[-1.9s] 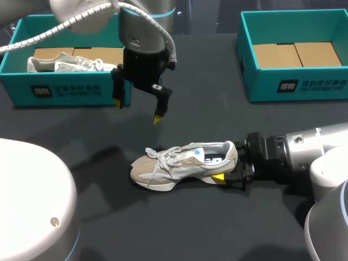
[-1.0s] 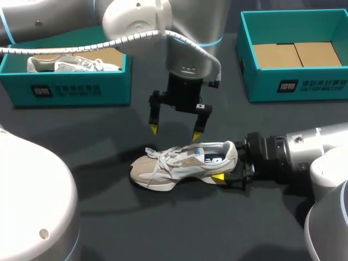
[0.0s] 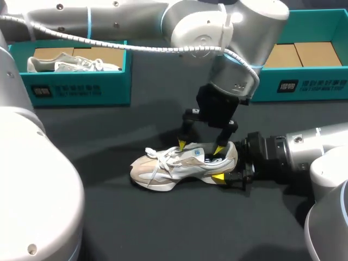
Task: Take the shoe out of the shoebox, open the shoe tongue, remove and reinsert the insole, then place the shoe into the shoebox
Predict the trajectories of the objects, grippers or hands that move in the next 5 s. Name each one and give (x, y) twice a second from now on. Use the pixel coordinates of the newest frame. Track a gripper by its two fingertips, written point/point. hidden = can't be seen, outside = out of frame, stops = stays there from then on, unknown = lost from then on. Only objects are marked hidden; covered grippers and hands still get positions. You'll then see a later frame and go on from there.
robot's left gripper: (183, 149)/(211, 152) (179, 156)/(203, 160) (183, 153)/(193, 155) (177, 149)/(179, 149) (145, 154)/(146, 154) (124, 166)/(133, 166) (117, 150)/(135, 152) (140, 125)/(159, 132) (154, 118)/(155, 118) (184, 125)/(184, 125) (198, 136)/(198, 136)

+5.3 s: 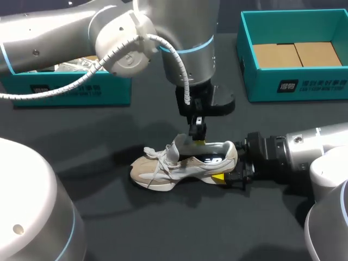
black and blue insole: (187, 164) (187, 164) (187, 164) (187, 164) (187, 165) (187, 164) (187, 162) (189, 157) (194, 152) (199, 151) (202, 150)
robot's left gripper: (201, 145)/(201, 145) (202, 154)/(202, 154) (201, 163)/(201, 163) (195, 171)/(195, 174) (193, 166)/(193, 177) (193, 166)/(193, 168) (191, 164)/(191, 165) (191, 156)/(191, 156) (204, 146)/(204, 147) (211, 139)/(212, 152) (209, 141)/(211, 154)

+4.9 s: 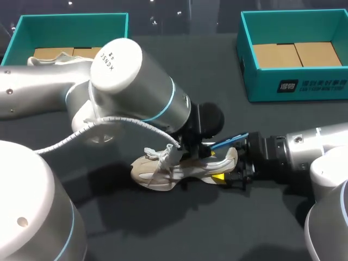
black and blue insole: (202, 151) (202, 149) (205, 146) (218, 136) (219, 130) (231, 112) (220, 112) (206, 119) (182, 118) (165, 116) (163, 117)
robot's left gripper: (209, 140)/(211, 154) (212, 143)/(214, 157) (218, 146)/(219, 147) (232, 137)/(232, 138) (226, 129)/(226, 130) (248, 101)/(248, 102) (233, 98)/(233, 99) (217, 106)/(218, 107) (189, 103)/(190, 104) (171, 101)/(171, 101) (168, 101)/(168, 102)

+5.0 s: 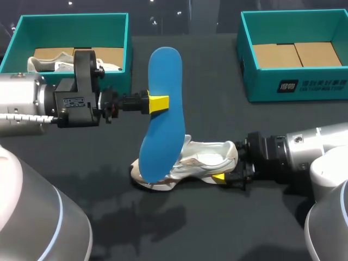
white and beige sneaker: (184, 166) (184, 166) (184, 166) (184, 166) (184, 166) (184, 166) (184, 166) (184, 166) (184, 166) (185, 164) (185, 158)
robot's right gripper: (213, 178)/(214, 156) (220, 179)/(220, 155) (232, 174)/(232, 150) (232, 174)/(233, 151) (239, 174)/(242, 149) (237, 169)/(239, 144) (223, 157)/(224, 130) (211, 155)/(211, 128) (204, 156)/(204, 138) (202, 152)/(201, 149) (204, 148)/(204, 146)

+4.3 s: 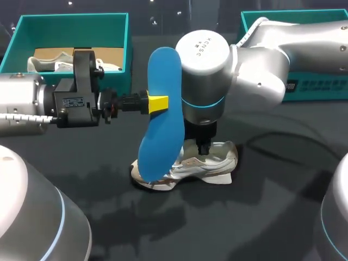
white and beige sneaker: (184, 166) (185, 160) (186, 155) (186, 151) (186, 148) (193, 147) (193, 148) (194, 151) (195, 154) stops
robot's right gripper: (203, 155)/(202, 145) (202, 151)/(202, 149) (205, 146)/(205, 145) (207, 146)/(208, 144) (204, 146)/(205, 145) (209, 148)/(211, 148) (202, 150)/(204, 149) (204, 155)/(206, 155) (207, 161)/(208, 161) (200, 159)/(213, 161) (200, 146)/(225, 156)

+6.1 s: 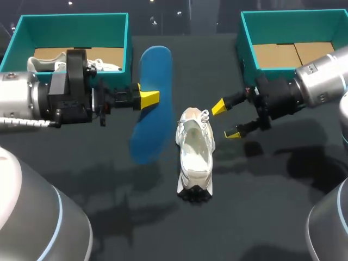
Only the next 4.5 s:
black and blue insole: (154, 107) (154, 82) (165, 74) (170, 77) (175, 79) (180, 79) (190, 77) (194, 79) stops
robot's left gripper: (158, 96)/(158, 97) (157, 79)/(157, 81) (166, 79)/(166, 81) (176, 83)/(176, 85) (180, 88)/(180, 89) (185, 89)/(184, 90) (196, 86)/(196, 87) (199, 89)/(199, 90) stops
robot's right gripper: (212, 115)/(224, 134) (210, 101)/(219, 123) (223, 77)/(226, 103) (224, 75)/(226, 101) (215, 66)/(217, 91) (208, 62)/(210, 87) (202, 63)/(204, 87) (200, 71)/(200, 81) (198, 73)/(198, 80) (197, 76)/(197, 77)

